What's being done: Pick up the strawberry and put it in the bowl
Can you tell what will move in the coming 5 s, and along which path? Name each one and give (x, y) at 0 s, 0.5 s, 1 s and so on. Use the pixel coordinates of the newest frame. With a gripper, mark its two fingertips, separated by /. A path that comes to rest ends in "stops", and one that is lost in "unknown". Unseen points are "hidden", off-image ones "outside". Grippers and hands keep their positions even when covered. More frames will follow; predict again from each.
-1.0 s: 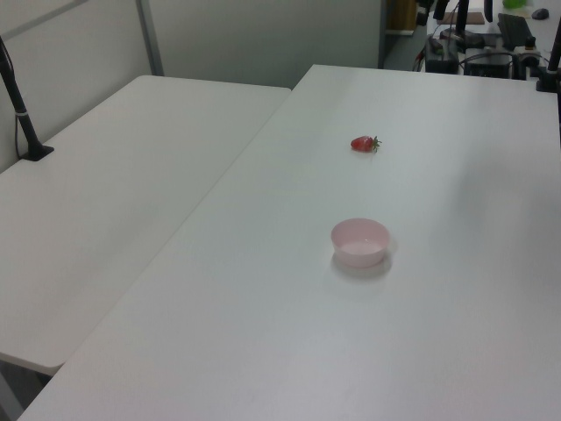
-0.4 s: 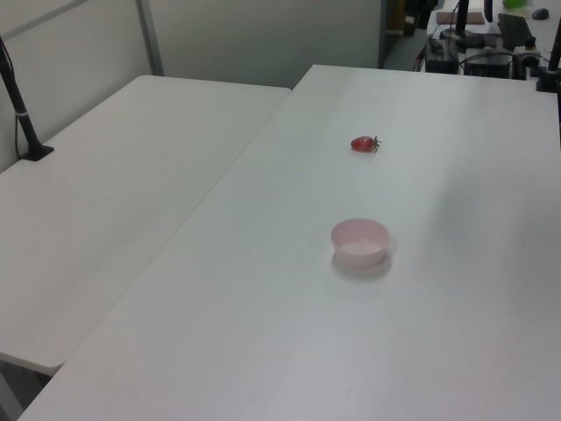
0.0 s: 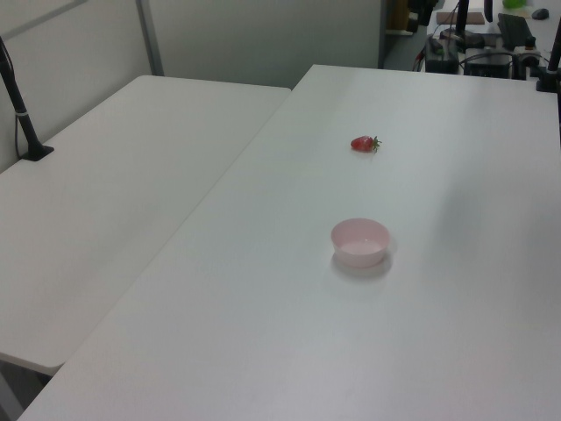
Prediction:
red strawberry: (365, 144) (365, 144) (365, 144) (365, 144) (365, 144) (365, 144) (367, 144) (376, 143) (380, 142) stops
gripper: (423, 25)/(411, 32) (427, 29)/(420, 36) (407, 48)/(404, 58) (371, 84)/(365, 99) (360, 112)/(354, 132) (357, 144)/(353, 163) (357, 141)/(355, 153) (361, 144)/(360, 149) (365, 136)/(364, 147) (379, 129)/(388, 146) (375, 134)/(383, 150)

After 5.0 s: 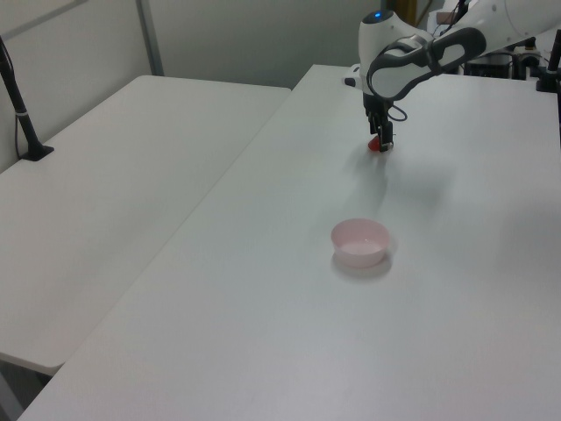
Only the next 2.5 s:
red strawberry: (380, 142) (380, 142) (374, 137) (362, 143) (363, 182) (363, 233)
gripper: (375, 134)/(383, 150) (375, 143)/(380, 152) (373, 140)/(377, 149) (356, 141)/(359, 150) (361, 183)/(365, 193) (355, 218)/(357, 243)

